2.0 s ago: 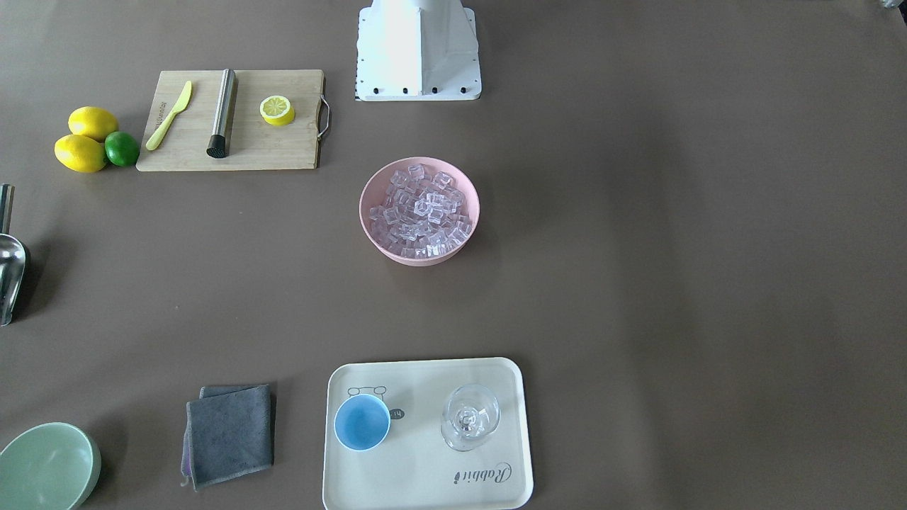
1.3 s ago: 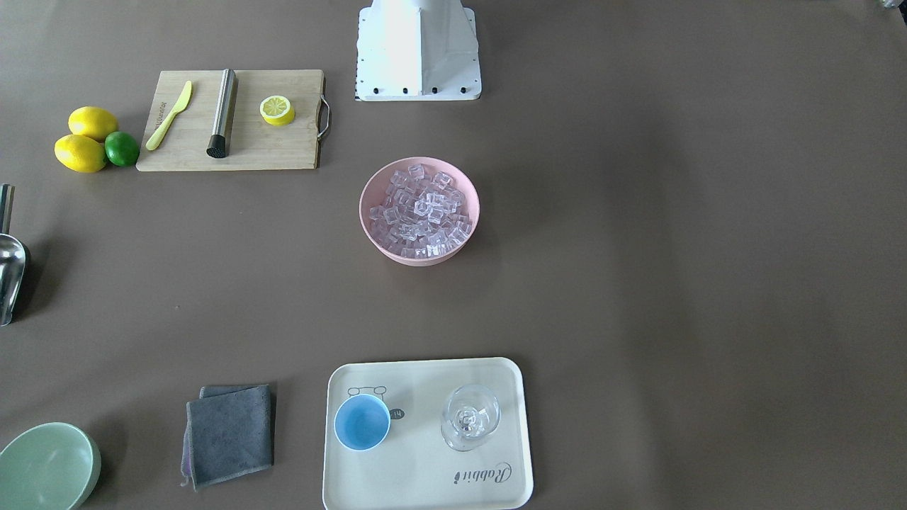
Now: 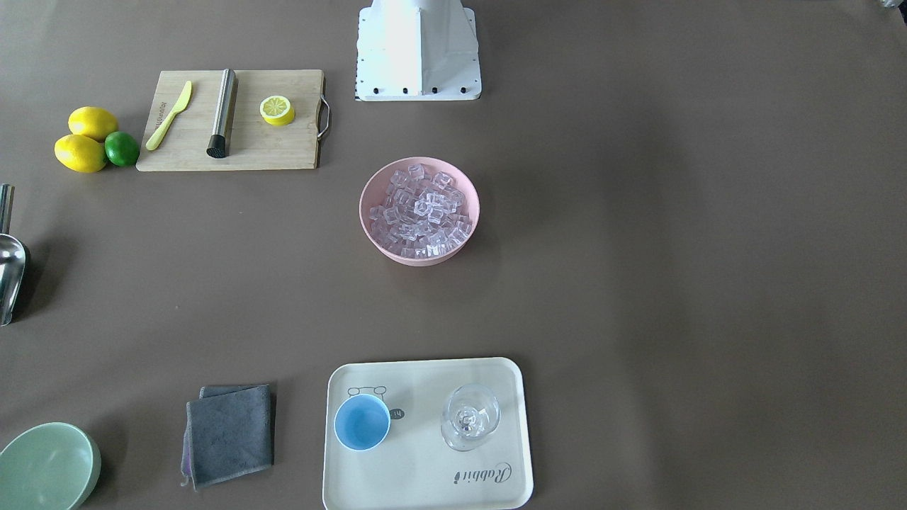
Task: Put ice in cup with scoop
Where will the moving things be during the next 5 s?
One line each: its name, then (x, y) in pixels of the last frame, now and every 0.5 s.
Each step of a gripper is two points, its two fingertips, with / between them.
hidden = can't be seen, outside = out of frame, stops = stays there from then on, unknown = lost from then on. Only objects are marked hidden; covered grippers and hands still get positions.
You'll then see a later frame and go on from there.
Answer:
robot's left gripper: outside outside outside/(880, 162) (787, 197)/(737, 164) (704, 207)/(665, 165) (636, 209)/(607, 163) (591, 212)/(570, 168) (573, 210)/(561, 167) (538, 212)/(533, 170) (526, 219)/(523, 179) (511, 228)/(506, 188)
robot's right gripper: outside outside outside outside outside (2, 200)/outside (21, 209)/outside (33, 206)/outside (38, 207)/outside (29, 211)/(10, 211) (31, 206)/(19, 208)

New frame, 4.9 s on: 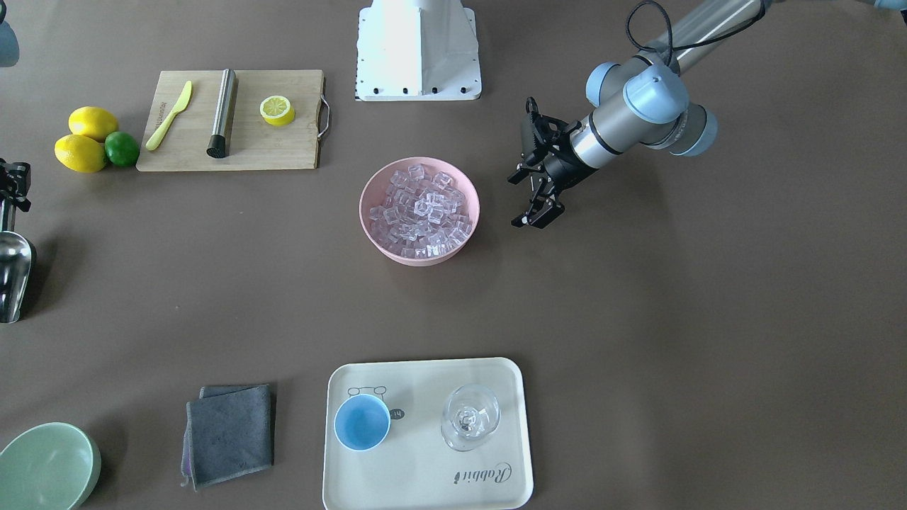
metal scoop: (10, 264) (18, 255) (32, 245) (63, 232) (178, 213) (257, 198) (297, 188) (328, 183) (343, 187) (359, 191) (376, 195)
robot's left gripper: (513, 226)/(508, 186) (503, 235)/(496, 194) (493, 239)/(485, 198) (487, 243)/(479, 202) (480, 244)/(473, 204) (478, 241)/(471, 201) stops
robot's right gripper: (30, 208)/(18, 209) (33, 196)/(20, 198) (25, 187)/(12, 191) (37, 179)/(23, 186) (116, 179)/(106, 189) (183, 166)/(175, 177) (228, 150)/(221, 161) (256, 141)/(250, 152) (293, 145)/(288, 155) (292, 149)/(288, 159) (315, 157)/(312, 167)

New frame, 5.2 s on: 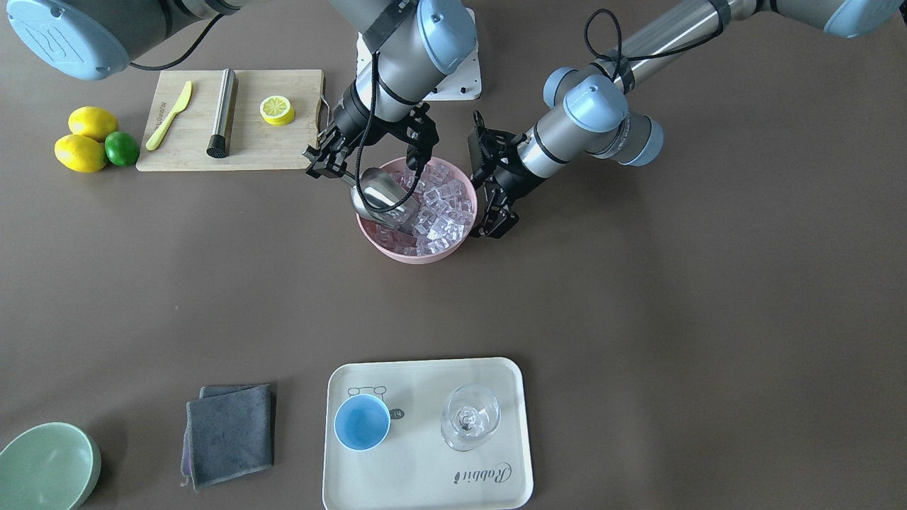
metal scoop: (383, 197) (378, 200) (373, 204) (375, 208) (378, 213) (377, 213) (375, 212) (372, 208) (367, 201) (351, 217) (333, 240)
robot's left gripper: (473, 237)/(467, 196) (476, 235)/(470, 195) (470, 233)/(462, 192) (461, 229)/(454, 189) (458, 227)/(451, 186) (458, 227)/(451, 186) (460, 227)/(453, 187) (462, 228)/(455, 187) (463, 230)/(456, 190) (474, 230)/(466, 190) (494, 229)/(485, 189)
robot's right gripper: (317, 162)/(314, 172) (307, 173)/(305, 182) (306, 187)/(303, 196) (306, 195)/(302, 204) (314, 196)/(310, 205) (311, 196)/(307, 206) (305, 191)/(301, 201) (305, 188)/(301, 197) (301, 180)/(296, 190) (299, 182)/(293, 192) (279, 198)/(271, 208)

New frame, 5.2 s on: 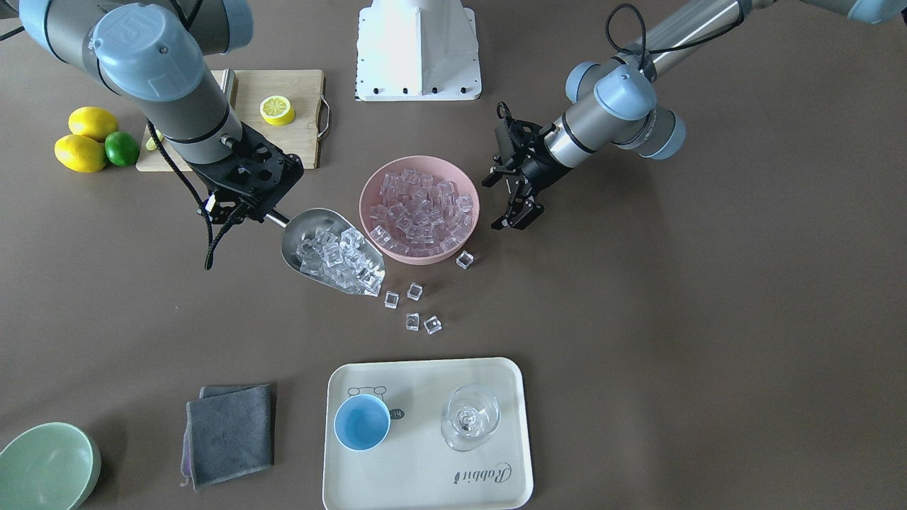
metal scoop: (326, 248) (312, 306) (301, 359) (305, 380) (304, 385) (302, 386) (302, 384) (301, 379) (298, 375) (296, 370) (208, 341)
robot's left gripper: (505, 224)/(496, 185) (564, 227)/(552, 183) (602, 237)/(585, 191) (675, 251)/(648, 202) (787, 237)/(748, 188) (905, 215)/(857, 179) outside outside outside outside outside
robot's right gripper: (270, 211)/(262, 221) (252, 267)/(241, 277) (249, 304)/(238, 314) (242, 312)/(231, 323) (238, 316)/(228, 328) (230, 316)/(219, 327) (223, 312)/(212, 324) (229, 304)/(218, 316) (218, 301)/(207, 313) (213, 301)/(203, 314) (182, 286)/(170, 299)

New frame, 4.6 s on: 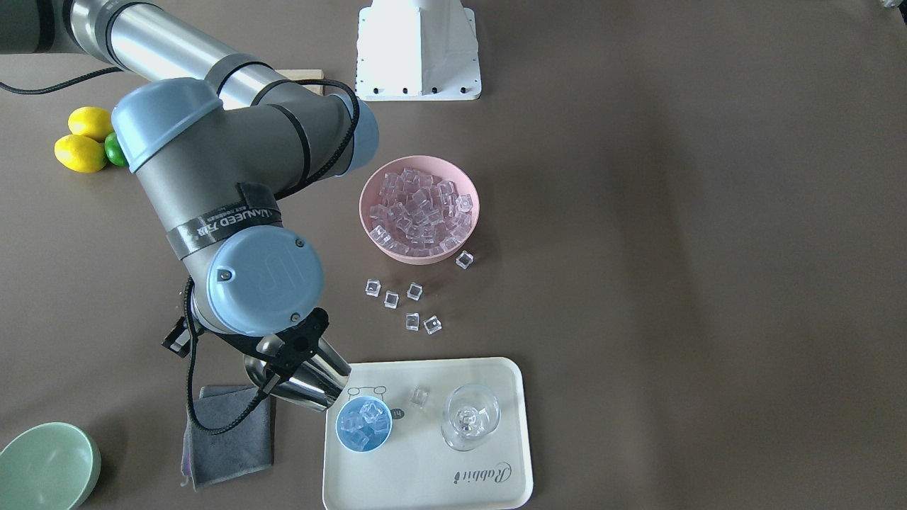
metal scoop: (295, 368) (173, 330) (50, 291) hidden hidden hidden hidden hidden hidden hidden hidden
robot's right gripper: (214, 300)/(203, 313) (148, 274)/(136, 286) (34, 202)/(18, 208) outside outside outside outside outside outside outside outside

